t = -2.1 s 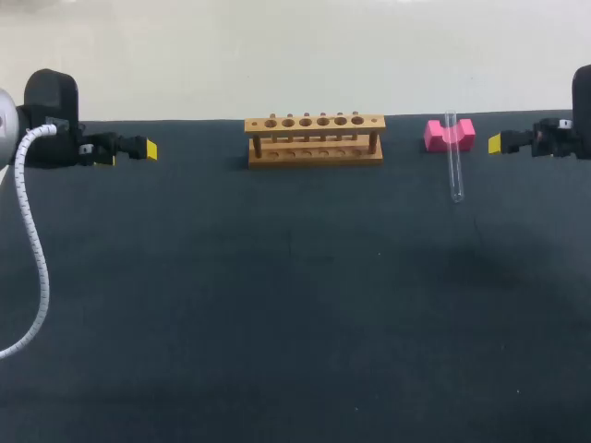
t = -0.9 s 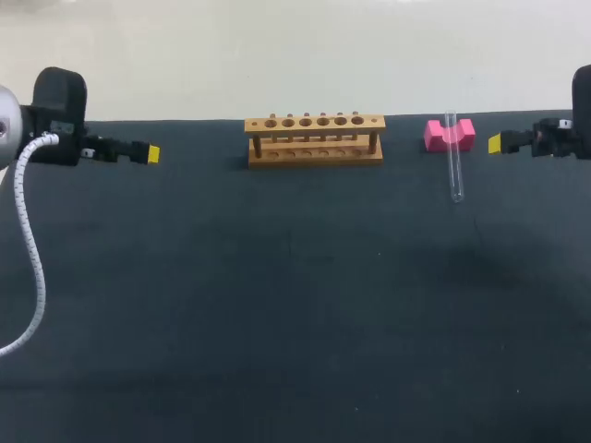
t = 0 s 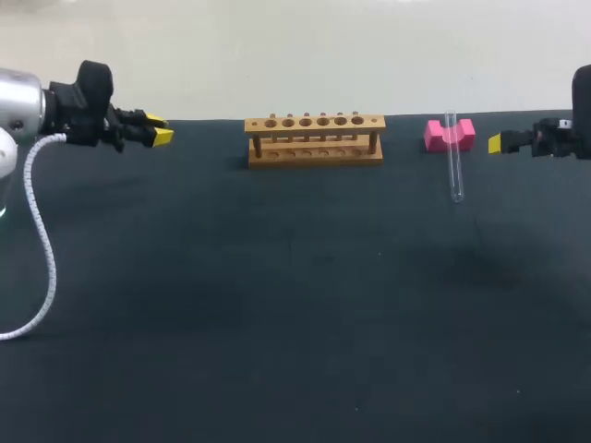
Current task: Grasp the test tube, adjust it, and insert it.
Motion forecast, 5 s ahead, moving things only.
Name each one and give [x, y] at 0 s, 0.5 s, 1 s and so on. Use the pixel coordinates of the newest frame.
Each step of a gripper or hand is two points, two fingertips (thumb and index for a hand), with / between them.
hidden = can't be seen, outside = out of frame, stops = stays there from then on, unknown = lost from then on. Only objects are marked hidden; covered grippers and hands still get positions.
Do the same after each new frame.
robot's left gripper: [162, 127]/[169, 138] [186, 122]/[193, 146] [192, 130]/[193, 139] [189, 128]/[192, 147] [186, 125]/[191, 153] stops
robot's right gripper: [492, 150]/[533, 153] [492, 150]/[533, 153] [492, 150]/[533, 153] [492, 150]/[533, 153] [492, 150]/[533, 153] [492, 149]/[533, 151] [463, 147]/[507, 145] [454, 147]/[501, 150] [452, 147]/[503, 142] [450, 152]/[503, 145] [448, 153]/[501, 149]

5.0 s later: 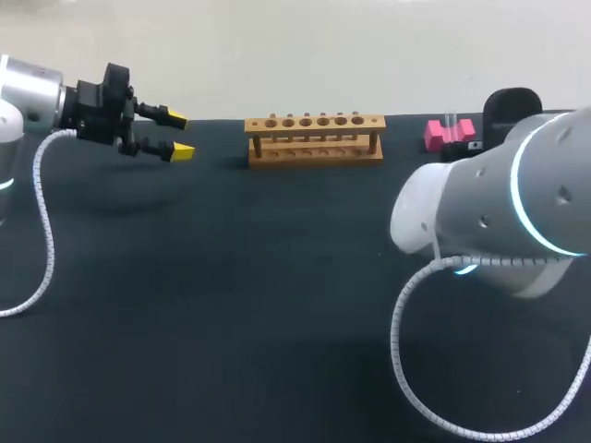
clear glass test tube: [454, 157] [454, 157] [454, 157] [454, 157] [454, 157] [454, 157] [455, 157] [456, 154] [459, 146] [462, 136] [466, 126]
robot's right gripper: [448, 153]/[501, 149] [434, 154]/[486, 153] [431, 156]/[480, 154] [431, 156]/[478, 154] [432, 156]/[478, 155] [435, 159]/[472, 158] [439, 159]/[467, 158] [447, 158]/[458, 158] [451, 149]/[462, 150] [452, 131]/[463, 133] [456, 123]/[468, 125]

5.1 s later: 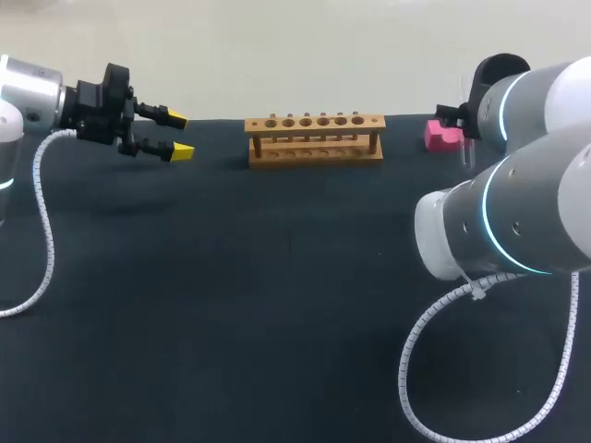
clear glass test tube: [466, 124] [448, 122] [404, 125] [366, 131] [348, 139] [344, 143] [342, 144] [339, 145] [340, 144] [344, 140] [348, 134]
robot's right gripper: [456, 123]/[468, 125] [444, 116]/[456, 118] [394, 117]/[406, 119] [359, 128]/[371, 129] [338, 139]/[349, 141] [337, 144]/[348, 145] [333, 144]/[345, 145] [330, 148]/[341, 149] [331, 151]/[342, 152] [332, 152]/[343, 153] [335, 147]/[346, 149]

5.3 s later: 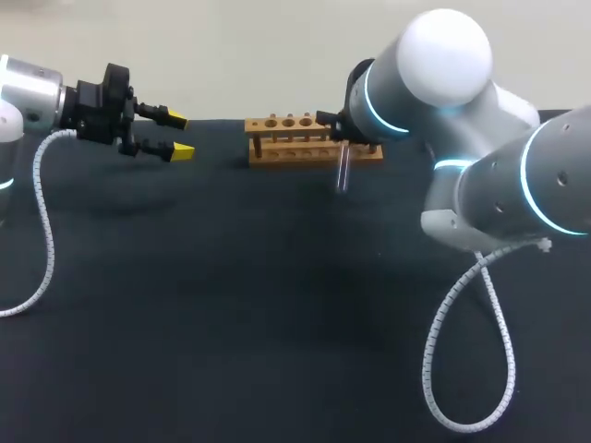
clear glass test tube: [351, 130] [355, 120] [358, 115] [358, 117] [359, 119] [359, 123] [360, 127] [360, 132] [357, 136] [342, 139] [335, 139]
human hand: outside outside outside [545, 59]/[515, 41] [467, 82]/[434, 55] [426, 101]/[390, 69] [443, 107]/[405, 77] [460, 113]/[420, 85] outside outside outside
robot's right gripper: [339, 141]/[351, 143] [345, 124]/[357, 127] [349, 126]/[361, 129] [349, 126]/[361, 129] [349, 126]/[361, 129] [349, 126]/[361, 129] [349, 127]/[361, 130] [349, 128]/[361, 131] [348, 132]/[361, 135] [336, 136]/[348, 136] [331, 140]/[342, 140]

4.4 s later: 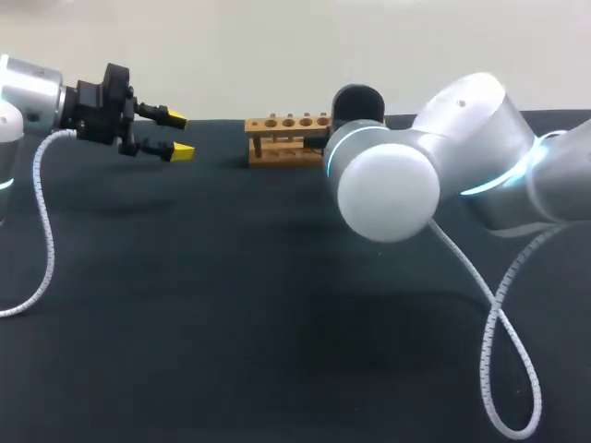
clear glass test tube: [344, 139] [334, 138] [336, 142] [338, 144] [337, 146] [337, 149] [340, 143] [344, 135] [347, 126] [354, 126] [356, 124]
robot's right gripper: [339, 134]/[351, 135] [331, 137]/[343, 138] [332, 147]/[343, 147] [331, 153]/[342, 154] [329, 159]/[341, 159] [331, 164]/[342, 164] [329, 156]/[341, 158] [335, 139]/[347, 142] [339, 131]/[351, 135] [345, 129]/[357, 133] [348, 127]/[361, 131]

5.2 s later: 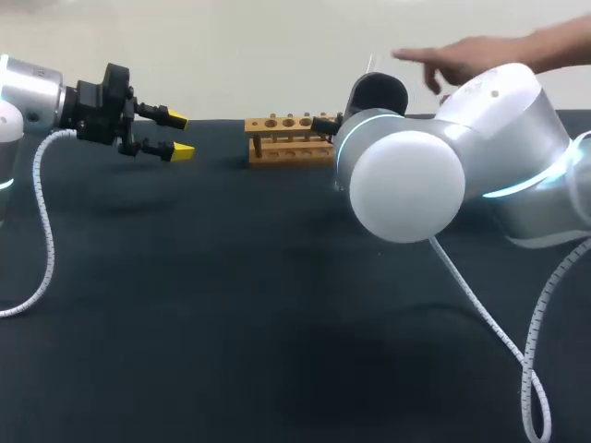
clear glass test tube: [356, 123] [357, 124] [357, 128] [354, 132] [347, 134] [341, 135] [337, 136] [337, 138] [337, 143] [336, 147] [338, 150]
human hand: [441, 101]/[392, 54] [414, 115]/[369, 72] [417, 116]/[377, 70] outside outside outside outside outside outside outside outside
robot's right gripper: [348, 127]/[361, 131] [348, 127]/[361, 131] [348, 127]/[360, 131] [346, 131]/[359, 132] [340, 135]/[352, 136] [331, 141]/[343, 142] [329, 144]/[341, 145] [327, 150]/[339, 151] [329, 156]/[340, 157] [328, 163]/[340, 164] [331, 166]/[342, 167]

